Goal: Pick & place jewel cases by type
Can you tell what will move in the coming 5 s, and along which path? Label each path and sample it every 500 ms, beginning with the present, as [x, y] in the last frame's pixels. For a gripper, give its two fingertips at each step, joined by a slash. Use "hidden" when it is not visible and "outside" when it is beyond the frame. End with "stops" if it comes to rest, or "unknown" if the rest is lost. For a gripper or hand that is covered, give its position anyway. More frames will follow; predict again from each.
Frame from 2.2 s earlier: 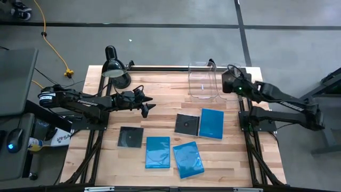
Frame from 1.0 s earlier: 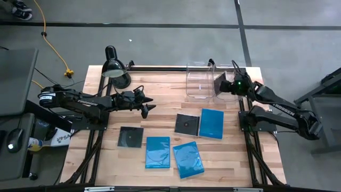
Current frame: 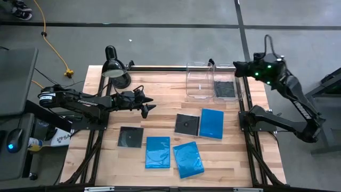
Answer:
robot's left gripper: [154, 100]/[157, 105] [155, 101]/[157, 107] [155, 102]/[157, 108] [155, 104]/[157, 110] [156, 109]/[157, 114] [155, 114]/[157, 118] [161, 118]/[164, 121] [170, 121]/[173, 124] [170, 122]/[173, 126] [170, 122]/[173, 126] [167, 123]/[170, 127]
robot's right gripper: [232, 63]/[235, 63] [221, 73]/[223, 71] [205, 93]/[207, 91] [214, 110]/[218, 109] [202, 121]/[206, 120] [192, 123]/[196, 122] [193, 123]/[197, 122] [195, 126]/[198, 125] [195, 127]/[199, 126] [194, 126]/[198, 125] [191, 123]/[195, 122]

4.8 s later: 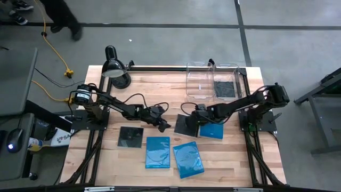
robot's left gripper: [168, 123]/[171, 126] [167, 123]/[170, 127] [167, 122]/[170, 126] [167, 122]/[170, 126] [167, 122]/[170, 125] [167, 122]/[170, 125] [167, 122]/[171, 125] [167, 125]/[171, 126] [169, 128]/[174, 129] [173, 131]/[177, 133] [171, 129]/[175, 131]
robot's right gripper: [192, 123]/[195, 123] [192, 124]/[196, 124] [196, 123]/[200, 123] [196, 124]/[200, 123] [202, 128]/[206, 127] [201, 127]/[205, 126] [198, 127]/[202, 126] [197, 126]/[201, 125] [196, 126]/[200, 125] [194, 125]/[198, 125] [192, 124]/[196, 124]

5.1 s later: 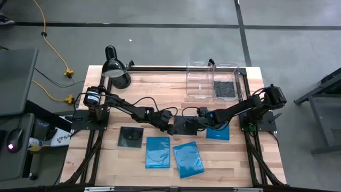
robot's right gripper: [192, 124]/[196, 124] [191, 125]/[195, 125] [189, 121]/[192, 121] [184, 122]/[187, 121] [186, 121]/[186, 121] [189, 121]/[189, 121] [193, 120]/[193, 120] [194, 122]/[197, 121] [194, 123]/[200, 120] [188, 126]/[194, 124] [188, 122]/[192, 121]

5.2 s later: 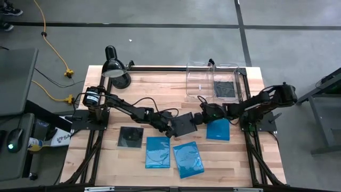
black jewel case: [184, 125] [182, 124] [179, 123] [188, 126] [195, 128] [196, 128] [192, 128] [187, 129] [182, 130] stops
blue plastic disc case: [218, 125] [218, 125] [218, 125] [219, 125] [220, 125] [220, 125] [216, 125] [211, 124] [206, 124] [208, 124] [211, 124]
robot's left gripper: [170, 129]/[175, 132] [170, 129]/[175, 132] [172, 128]/[176, 132] [172, 128]/[176, 131] [174, 127]/[178, 130] [176, 126]/[179, 130] [174, 127]/[178, 131] [179, 127]/[181, 132] [180, 129]/[181, 134] [176, 130]/[178, 134] [172, 130]/[174, 135]
robot's right gripper: [189, 123]/[192, 122] [186, 122]/[189, 121] [188, 125]/[190, 123] [188, 124]/[190, 123] [189, 124]/[192, 123] [194, 127]/[199, 127] [195, 127]/[199, 126] [190, 128]/[194, 127] [178, 131]/[182, 128] [184, 126]/[188, 123] [194, 128]/[199, 124]

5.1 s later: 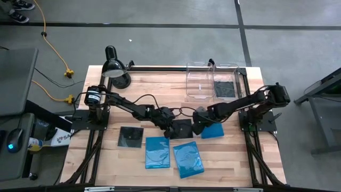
black jewel case: [181, 129] [182, 129] [177, 123] stops
robot's left gripper: [172, 130]/[174, 135] [174, 129]/[176, 134] [172, 121]/[176, 125] [163, 122]/[168, 124] [162, 128]/[168, 129] stops
robot's right gripper: [198, 128]/[203, 124] [203, 129]/[208, 124] [196, 122]/[202, 119] [190, 123]/[196, 121] [189, 116]/[195, 114] [189, 118]/[195, 117] [189, 119]/[194, 118] [187, 122]/[192, 121] [187, 122]/[193, 121] [186, 121]/[191, 121] [180, 120]/[185, 119]

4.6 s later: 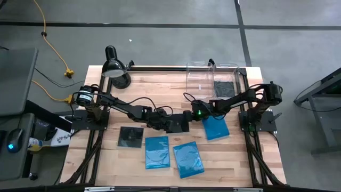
robot's left gripper: [164, 127]/[170, 128] [164, 127]/[170, 129] [164, 127]/[170, 129] [165, 127]/[171, 130] [166, 128]/[171, 130] [167, 128]/[172, 131] [169, 128]/[174, 130] [172, 126]/[177, 128] stops
robot's right gripper: [184, 122]/[189, 121] [180, 120]/[184, 119] [181, 123]/[185, 121] [182, 123]/[186, 121] [182, 125]/[186, 123] [179, 122]/[183, 120] [177, 121]/[181, 119] [178, 124]/[181, 122] [179, 125]/[181, 123] stops

